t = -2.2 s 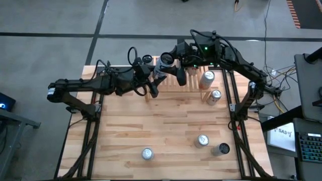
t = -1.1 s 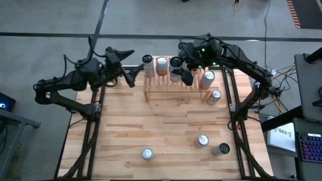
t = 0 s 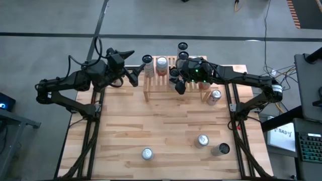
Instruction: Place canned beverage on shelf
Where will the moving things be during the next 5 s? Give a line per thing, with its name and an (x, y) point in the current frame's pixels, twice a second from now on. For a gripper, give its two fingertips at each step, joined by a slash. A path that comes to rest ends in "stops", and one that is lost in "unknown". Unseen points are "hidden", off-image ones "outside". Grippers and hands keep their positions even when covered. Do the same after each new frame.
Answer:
robot's left gripper: (135, 52)/(145, 63) (135, 52)/(146, 63) (136, 52)/(147, 63) (136, 52)/(147, 63) (136, 53)/(147, 65) (143, 57)/(153, 68) (148, 60)/(158, 71) (148, 60)/(158, 71) (148, 60)/(158, 71) (147, 59)/(158, 70) (142, 48)/(153, 59)
robot's right gripper: (169, 79)/(173, 71) (167, 79)/(171, 72) (167, 80)/(171, 72) (168, 78)/(172, 70) (169, 70)/(174, 61) (181, 90)/(181, 88) (179, 82)/(179, 82) (175, 80)/(175, 80) (177, 77)/(177, 77) (178, 76)/(178, 76) (186, 72)/(186, 72)

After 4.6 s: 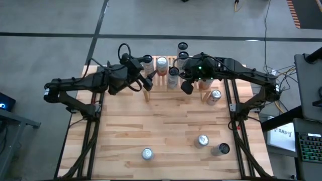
robot's left gripper: (147, 58)/(157, 69) (140, 45)/(152, 56) (137, 39)/(149, 51) (132, 37)/(145, 47) stops
robot's right gripper: (179, 76)/(179, 76) (188, 72)/(188, 72) (208, 99)/(208, 99) (218, 99)/(218, 99) (221, 99)/(221, 99) (218, 96)/(219, 95) (217, 97)/(218, 92) (216, 97)/(217, 93) (219, 92)/(220, 91) stops

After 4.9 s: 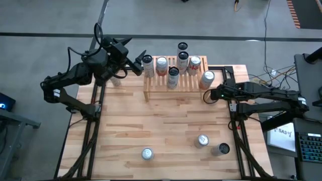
silver and red soda can: (214, 98) (213, 100) (213, 102) (213, 103) (214, 103) (214, 103) (213, 103) (212, 103) (211, 102) (209, 103) (206, 105)
robot's right gripper: (220, 93)/(220, 93) (218, 96)/(218, 96) (215, 104)/(215, 104) (215, 101)/(215, 101) (215, 100)/(215, 100) (213, 103)/(217, 100) (211, 104)/(219, 99) (211, 104)/(220, 99) (208, 106)/(216, 100) stops

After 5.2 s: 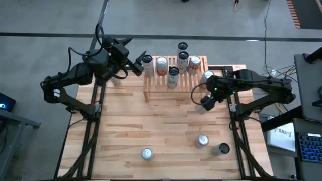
silver and red soda can: (204, 106) (195, 105) (187, 95) (184, 88) (185, 83) stops
robot's left gripper: (133, 38)/(146, 50) (133, 39)/(146, 51) (133, 40)/(146, 53) (134, 49)/(145, 62) (134, 50)/(145, 63) stops
robot's right gripper: (204, 105)/(211, 100) (194, 108)/(201, 100) (186, 94)/(194, 88) (183, 88)/(192, 82) (184, 83)/(193, 78) (185, 83)/(193, 77) (186, 81)/(194, 75) stops

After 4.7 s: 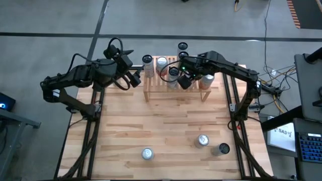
robot's left gripper: (134, 51)/(144, 64) (134, 51)/(144, 64) (134, 51)/(144, 64) (135, 53)/(145, 66) (136, 48)/(148, 61) (136, 45)/(148, 56) (137, 45)/(149, 56) (140, 46)/(152, 58) stops
robot's right gripper: (186, 80)/(195, 73) (186, 82)/(194, 75) (185, 80)/(195, 73) (184, 69)/(194, 62) (188, 72)/(189, 72) (190, 73)/(190, 73) (190, 73)/(190, 73) (194, 73)/(194, 73) (192, 69)/(192, 69) (192, 75)/(192, 75) (194, 74)/(194, 74)

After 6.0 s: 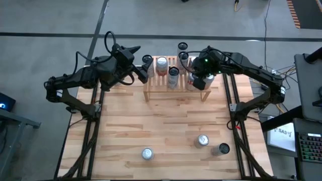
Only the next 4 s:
robot's right gripper: (192, 73)/(192, 73) (191, 73)/(191, 73) (192, 73)/(192, 73) (192, 74)/(192, 74) (194, 63)/(194, 63) (199, 57)/(199, 57) (198, 57)/(198, 57) (195, 57)/(195, 57) (195, 59)/(195, 59)

